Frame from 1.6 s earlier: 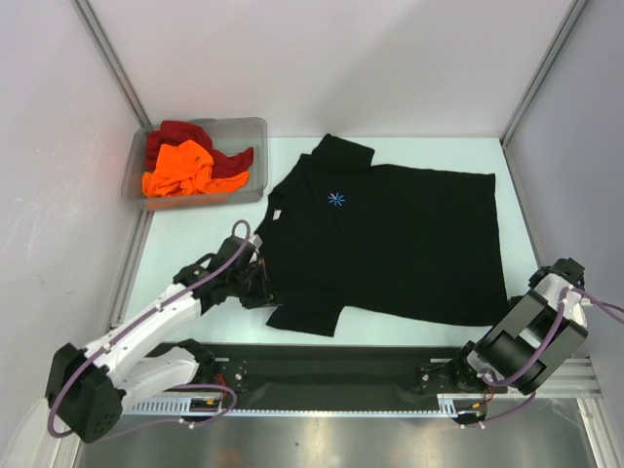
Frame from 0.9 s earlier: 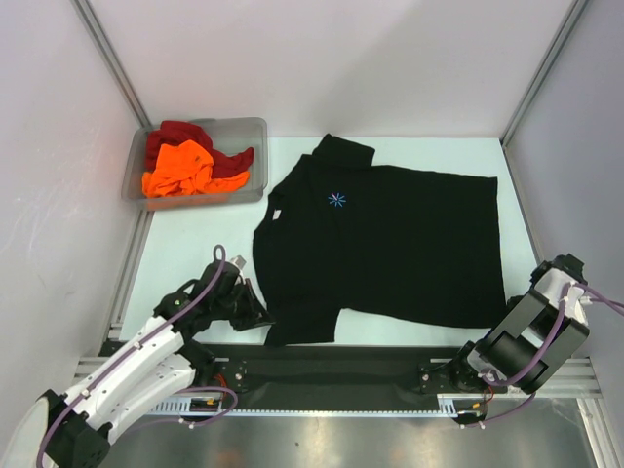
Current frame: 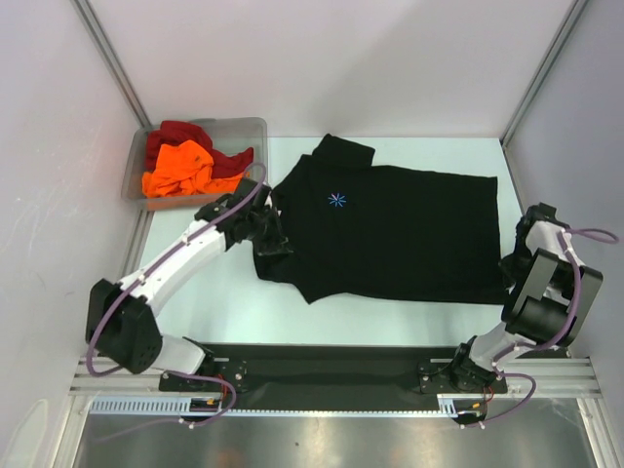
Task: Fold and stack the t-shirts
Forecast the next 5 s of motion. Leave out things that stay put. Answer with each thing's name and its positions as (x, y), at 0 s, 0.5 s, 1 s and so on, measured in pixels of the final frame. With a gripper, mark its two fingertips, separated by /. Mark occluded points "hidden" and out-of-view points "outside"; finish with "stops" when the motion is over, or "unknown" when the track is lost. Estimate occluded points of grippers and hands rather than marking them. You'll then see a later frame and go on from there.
black t-shirt: (379, 230) (380, 226) (380, 222) (380, 219) stops
robot's left gripper: (290, 249)/(290, 249) (291, 223)/(291, 223) (295, 208)/(295, 208) (295, 206)/(295, 206) (293, 200)/(293, 200) (293, 202)/(293, 202) (281, 195)/(294, 189) (260, 223)/(278, 219) (248, 257)/(264, 248) (256, 258)/(272, 245) (261, 253)/(269, 246)
robot's right gripper: (507, 288)/(507, 288) (506, 274)/(506, 274) (504, 265)/(504, 265) (504, 264)/(504, 264) (504, 260)/(504, 260) (504, 258)/(504, 258) (499, 230)/(524, 247) (482, 247)/(508, 267) (480, 266)/(499, 294) stops

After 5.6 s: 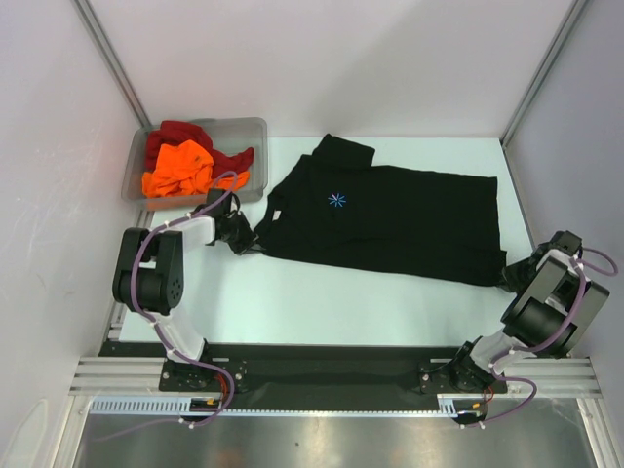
robot's left gripper: (263, 249)/(263, 249) (261, 269)/(261, 269) (241, 281)/(254, 272) (267, 264)/(278, 260) (267, 263)/(275, 259) (251, 268)/(263, 262) (262, 261)/(274, 254) (280, 222)/(290, 218) (279, 229)/(290, 226) (283, 228)/(290, 226) (286, 229)/(286, 229)
robot's right gripper: (498, 284)/(498, 284) (507, 290)/(510, 295) (476, 237)/(501, 259) (358, 262)/(380, 272) (326, 265)/(333, 268) (318, 267)/(328, 272) (317, 265)/(325, 270) (318, 266)/(324, 270) stops

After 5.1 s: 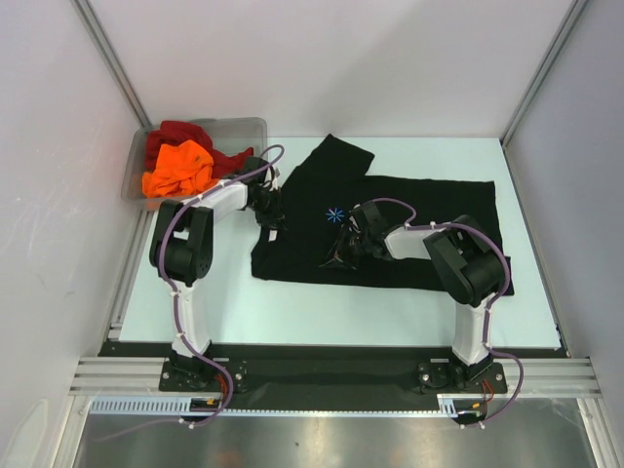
robot's left gripper: (286, 228)/(286, 228) (286, 227)/(286, 227) (281, 249)/(281, 249) (284, 257)/(284, 257) (272, 244)/(283, 241) (296, 242)/(303, 239) (288, 234)/(298, 232) (291, 244)/(302, 243) (293, 262)/(301, 260) (270, 252)/(289, 248) (247, 287)/(264, 275)
robot's right gripper: (322, 265)/(322, 265) (332, 260)/(332, 260) (336, 270)/(336, 270) (339, 275)/(339, 275) (344, 257)/(356, 262) (339, 251)/(341, 252) (358, 246)/(362, 248) (336, 242)/(353, 246) (323, 268)/(324, 268) (351, 260)/(365, 266) (445, 255)/(464, 280)

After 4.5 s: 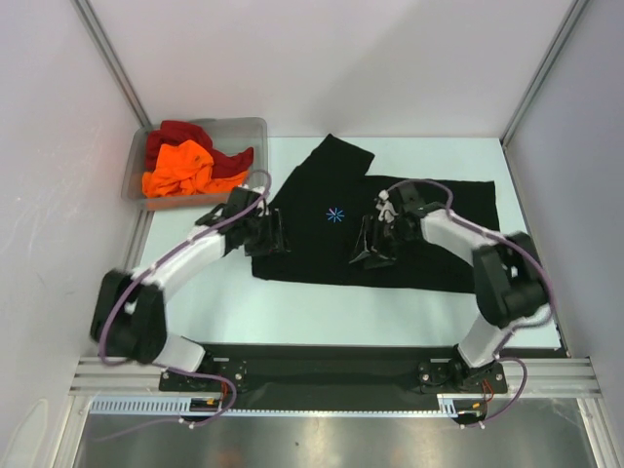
black t-shirt: (380, 228) (380, 228) (380, 228) (380, 228) (380, 228) (380, 228) (382, 232) (386, 244) stops
robot's left gripper: (269, 251)/(288, 248) (247, 287)/(264, 275) (257, 283)/(271, 270) (264, 277)/(268, 272) (265, 276)/(268, 273) (266, 275)/(268, 274) (267, 276)/(267, 276) (268, 297)/(269, 295) (253, 285)/(269, 276) (292, 186)/(305, 185) (307, 168)/(318, 168)
robot's right gripper: (351, 260)/(365, 266) (446, 255)/(464, 280) (459, 273)/(469, 296) (472, 279)/(479, 300) (500, 290)/(506, 310) (505, 279)/(510, 299) (518, 300)/(518, 300) (524, 312)/(525, 315) (540, 248)/(556, 279) (478, 197)/(493, 211) (490, 182)/(505, 194)

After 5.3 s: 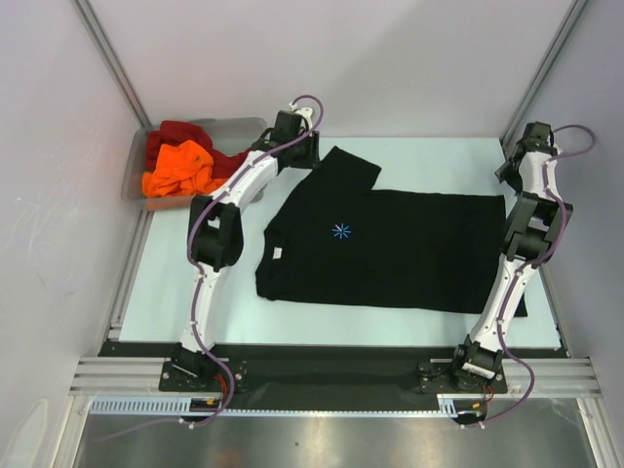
black t-shirt: (386, 245) (386, 245) (386, 245) (386, 245) (386, 245) (386, 243) (386, 242) (387, 246) (389, 253) (389, 260) (389, 263)
robot's left gripper: (308, 163)/(320, 164) (303, 169)/(316, 170) (299, 176)/(314, 177) (296, 183)/(311, 183) (308, 181)/(308, 181) (306, 171)/(306, 171) (301, 175)/(301, 175) (293, 178)/(293, 178) (292, 193)/(292, 193) (284, 214)/(284, 214) (281, 227)/(281, 227)
robot's right gripper: (503, 183)/(516, 194) (495, 192)/(508, 201) (501, 195)/(504, 198) (499, 195)/(501, 196) (500, 194)/(500, 194) (500, 191)/(500, 191) (511, 190)/(511, 190) (513, 208)/(513, 208) (529, 216)/(529, 216) (531, 236)/(531, 236) (526, 253)/(526, 253)

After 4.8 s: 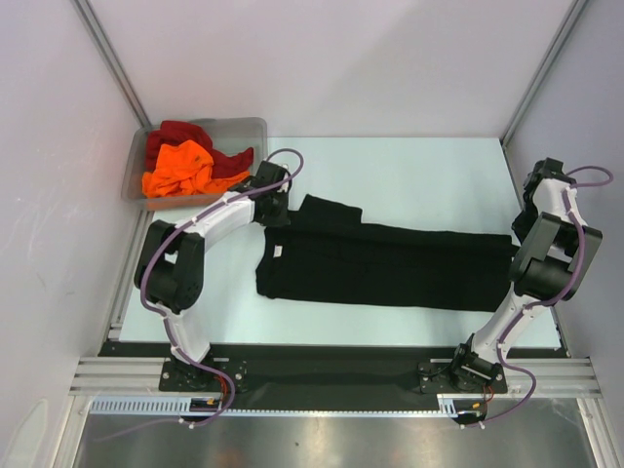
robot's left gripper: (282, 224)/(282, 224) (283, 228)/(283, 228) (285, 232)/(285, 232) (284, 234)/(288, 234) (275, 204)/(300, 206) (297, 182)/(317, 185) (305, 182)/(319, 184) (312, 195)/(316, 195) (313, 194)/(313, 194) (302, 208)/(302, 208) (294, 240)/(294, 240)
robot's right gripper: (527, 247)/(527, 247) (526, 251)/(526, 251) (526, 224)/(526, 224) (521, 249)/(530, 254) (452, 186)/(481, 201) (356, 192)/(374, 200) (356, 206)/(368, 212) (357, 210)/(363, 213) (359, 215)/(359, 215) (352, 225)/(352, 225) (350, 250)/(350, 250)

